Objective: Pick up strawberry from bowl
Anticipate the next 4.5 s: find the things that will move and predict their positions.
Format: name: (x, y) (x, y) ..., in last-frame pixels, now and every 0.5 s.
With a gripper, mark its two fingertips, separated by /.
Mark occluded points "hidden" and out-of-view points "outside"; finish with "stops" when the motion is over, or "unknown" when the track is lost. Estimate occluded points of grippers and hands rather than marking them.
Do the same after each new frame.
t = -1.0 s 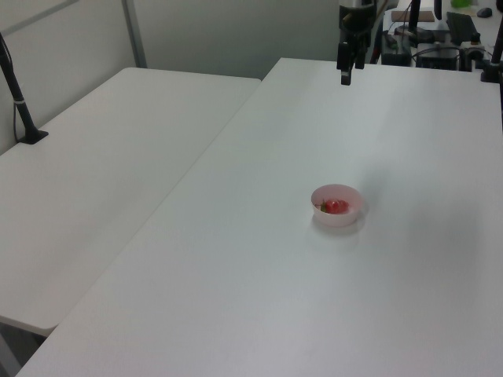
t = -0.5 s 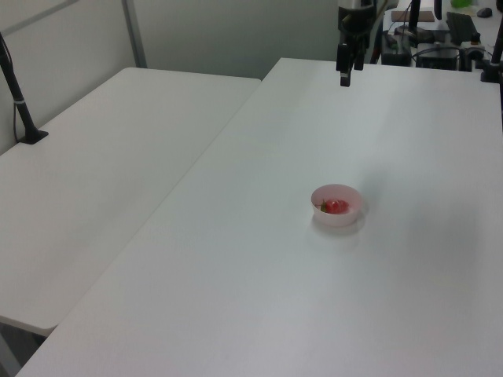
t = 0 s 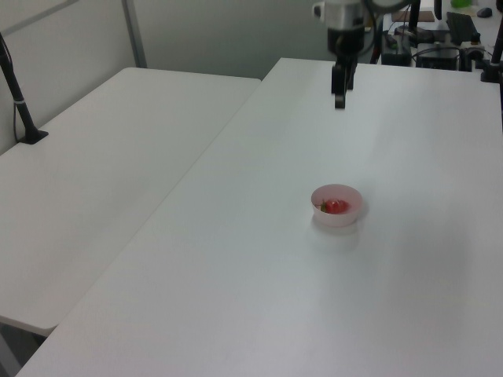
red strawberry: (334, 207) (334, 207) (334, 207) (333, 206) (336, 206) (337, 203) (337, 188) (359, 147) (390, 134) (406, 141)
gripper: (348, 90)/(340, 107) (336, 158)/(336, 177) (331, 181)/(332, 199) (329, 195)/(331, 215) (329, 203)/(331, 218) (328, 203)/(330, 214) (326, 191)/(328, 202) (350, 138)/(352, 146) (383, 133)/(385, 141) (402, 151)/(405, 158)

